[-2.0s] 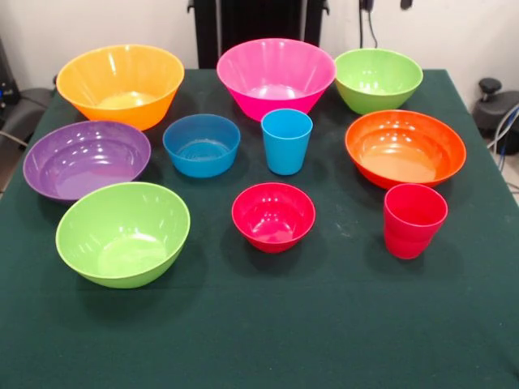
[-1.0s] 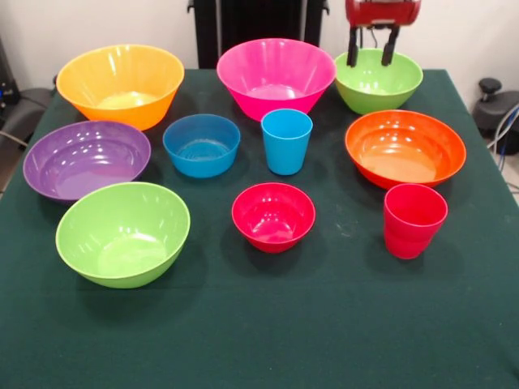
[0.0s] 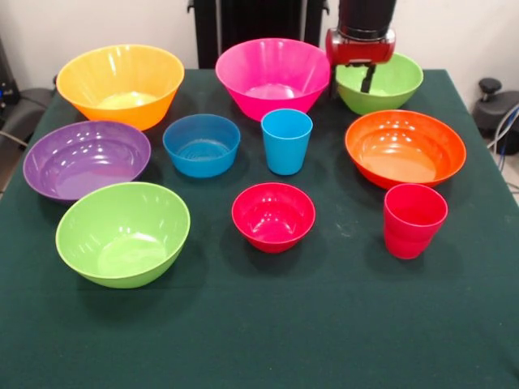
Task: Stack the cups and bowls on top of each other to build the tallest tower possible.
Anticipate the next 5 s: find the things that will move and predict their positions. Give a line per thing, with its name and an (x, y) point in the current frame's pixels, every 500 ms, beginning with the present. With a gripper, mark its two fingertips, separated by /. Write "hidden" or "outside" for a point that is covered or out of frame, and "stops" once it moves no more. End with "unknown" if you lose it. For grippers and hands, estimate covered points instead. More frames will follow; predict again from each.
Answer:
green bowl: (379, 82) (375, 88) (367, 96) stops
gripper: (362, 97)/(339, 97) (349, 102)/(325, 102) (341, 110)/(316, 110) (346, 105)/(321, 106) (353, 94)/(328, 95) (355, 95)/(330, 96) (343, 107)/(316, 107) (312, 117)/(285, 117) (290, 114)/(262, 113) (282, 112)/(255, 111) (275, 117)/(247, 116)

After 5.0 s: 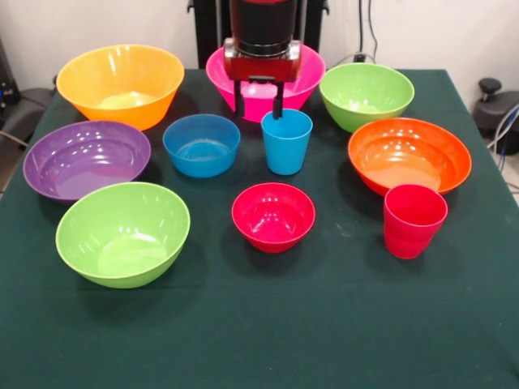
light blue cup: (286, 141) (282, 140) (271, 136) (268, 136) (277, 139) (302, 141) (324, 140) (328, 139) (324, 138) (317, 139) (319, 138)
translucent blue bowl: (202, 146) (202, 146) (202, 146) (202, 146) (212, 145) (240, 143) (263, 140) (268, 140) (263, 140) (253, 140) (254, 140)
gripper: (275, 117)/(248, 116) (261, 131)/(235, 130) (259, 136)/(234, 137) (261, 139)/(235, 140) (270, 141)/(245, 142) (301, 139)/(276, 141) (331, 136)/(305, 136) (330, 135)/(305, 135) (310, 143)/(285, 142) (305, 146)/(280, 146) (311, 143)/(286, 143)

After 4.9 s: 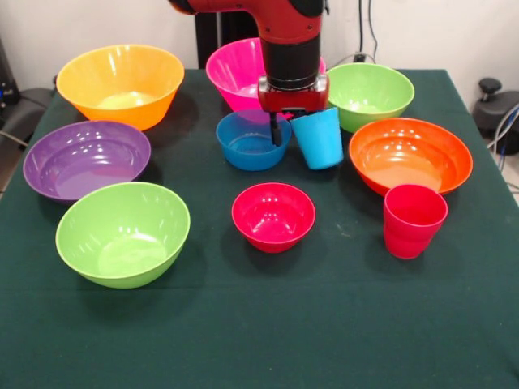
light blue cup: (318, 138) (321, 137) (330, 136) (334, 135) (334, 135) (334, 136) (331, 141) (330, 142) (332, 139) stops
translucent blue bowl: (254, 140) (256, 140) (264, 139) (272, 139) stops
gripper: (309, 144)/(284, 144) (314, 142)/(289, 142) (324, 141)/(299, 142) (331, 141)/(306, 142) (331, 141)/(306, 142) (331, 141)/(306, 142) (329, 148)/(304, 149) (329, 148)/(304, 149) (330, 140)/(305, 141) stops

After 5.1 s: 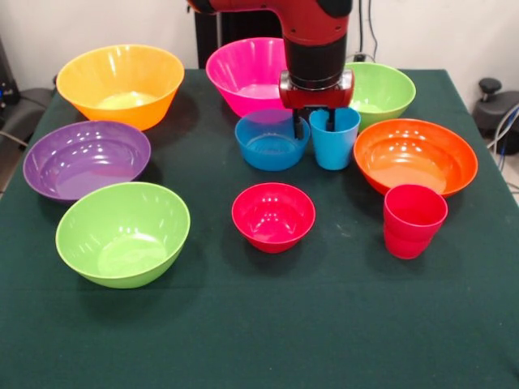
shallow orange bowl: (415, 159) (421, 161) (423, 161) stops
light blue cup: (334, 137) (339, 141) (339, 142) (337, 137) (335, 132) (337, 130) (338, 129) (337, 130) (341, 148) stops
translucent blue bowl: (272, 139) (277, 145) (277, 146) (275, 144) (274, 142) (277, 142) (279, 142) (278, 143) (279, 151) stops
gripper: (326, 139)/(308, 139) (317, 141)/(317, 141) (319, 142)/(319, 142) (316, 136)/(316, 136) (314, 131)/(314, 131) (316, 128)/(316, 128) (316, 127)/(316, 127) (316, 128)/(316, 128) (329, 128)/(301, 127) stops

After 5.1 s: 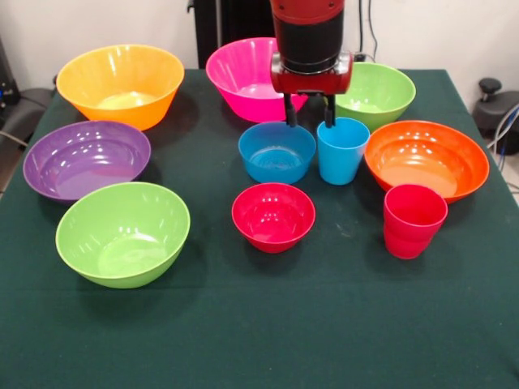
gripper: (327, 126)/(299, 125) (303, 122)/(274, 120) (279, 122)/(250, 120) (264, 126)/(237, 125) (265, 133)/(240, 132) (268, 143)/(243, 142) (262, 146)/(240, 146) (250, 153)/(250, 153) (251, 154)/(251, 154) (250, 154)/(250, 154) (239, 151)/(239, 151)

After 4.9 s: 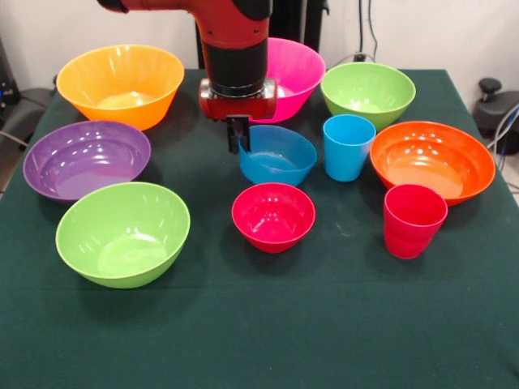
translucent blue bowl: (277, 156) (268, 153) (265, 147) (269, 141) (285, 138) (285, 139) (278, 146) (282, 160) (292, 173) (301, 183) (300, 194)
small red bowl: (273, 217) (273, 217) (273, 217) (273, 217) (273, 217) (273, 217) (273, 217) (273, 217) (273, 217) (282, 211) (282, 215)
gripper: (242, 152)/(242, 152) (232, 149)/(232, 149) (230, 143)/(230, 143) (232, 137)/(232, 137) (245, 134)/(245, 134) (252, 134)/(252, 134) (236, 140)/(236, 140) (243, 157)/(243, 157) (254, 171)/(254, 171) (263, 185)/(263, 185) (262, 198)/(262, 198)

